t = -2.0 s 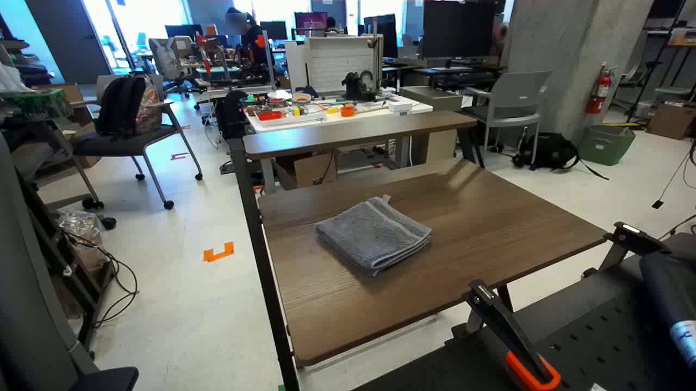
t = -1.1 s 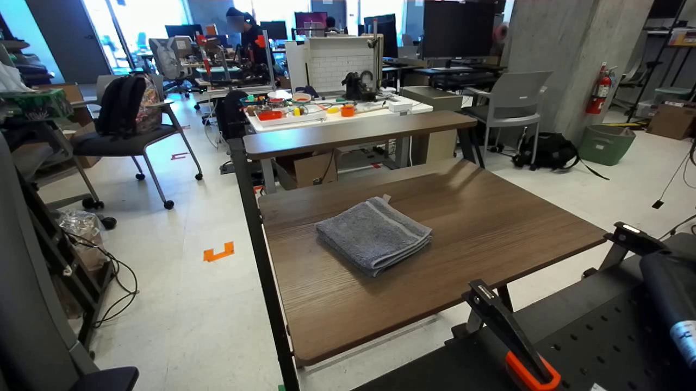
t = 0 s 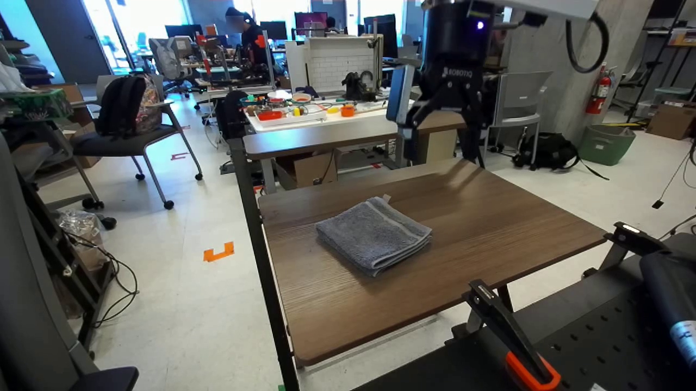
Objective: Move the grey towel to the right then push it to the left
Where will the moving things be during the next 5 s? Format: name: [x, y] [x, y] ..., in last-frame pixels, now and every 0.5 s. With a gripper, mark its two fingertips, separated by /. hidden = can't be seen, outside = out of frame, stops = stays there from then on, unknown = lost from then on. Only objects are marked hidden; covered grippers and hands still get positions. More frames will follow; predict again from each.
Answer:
folded grey towel: [373, 234] [373, 234] [373, 234] [373, 234] [373, 234] [382, 229] [390, 226] [385, 229] [383, 230] [388, 226] [401, 216]
gripper: [469, 157]/[414, 160] [447, 193]/[399, 198] [403, 201]/[358, 205] [388, 207]/[346, 209] [397, 213]/[358, 216] [411, 207]/[374, 211] [424, 203]/[387, 206] [410, 210]/[371, 213] [405, 215]/[365, 220] [408, 214]/[369, 219] [421, 204]/[384, 208]

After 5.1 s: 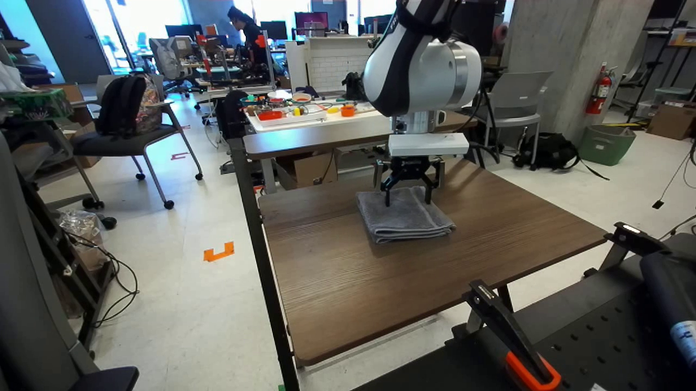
folded grey towel: [405, 214] [418, 207] [427, 204] [435, 201] [437, 201] [437, 201] [436, 201] [433, 201] [432, 202] [422, 206] [407, 212]
gripper: [426, 202]/[389, 205] [438, 197]/[402, 200] [455, 192]/[419, 194] [462, 189]/[426, 191] [468, 175]/[430, 176] [462, 179]/[424, 181] [461, 192]/[424, 194] [455, 196]/[418, 199] [451, 195]/[415, 203] [442, 200]/[407, 212] [418, 206]/[383, 220]

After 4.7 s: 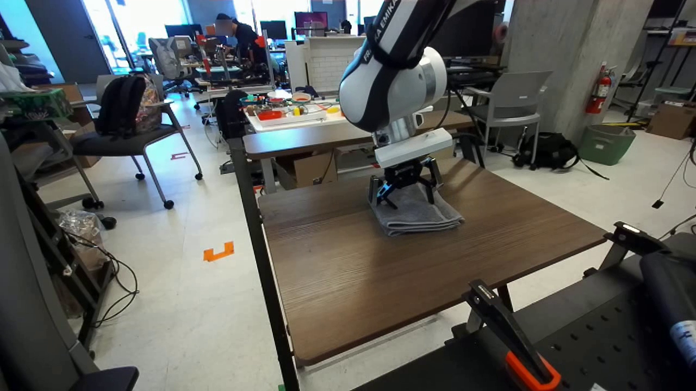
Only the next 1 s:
folded grey towel: [414, 209] [400, 214] [385, 220]
gripper: [431, 202]/[396, 215] [409, 210]/[374, 224] [397, 213]/[361, 228]

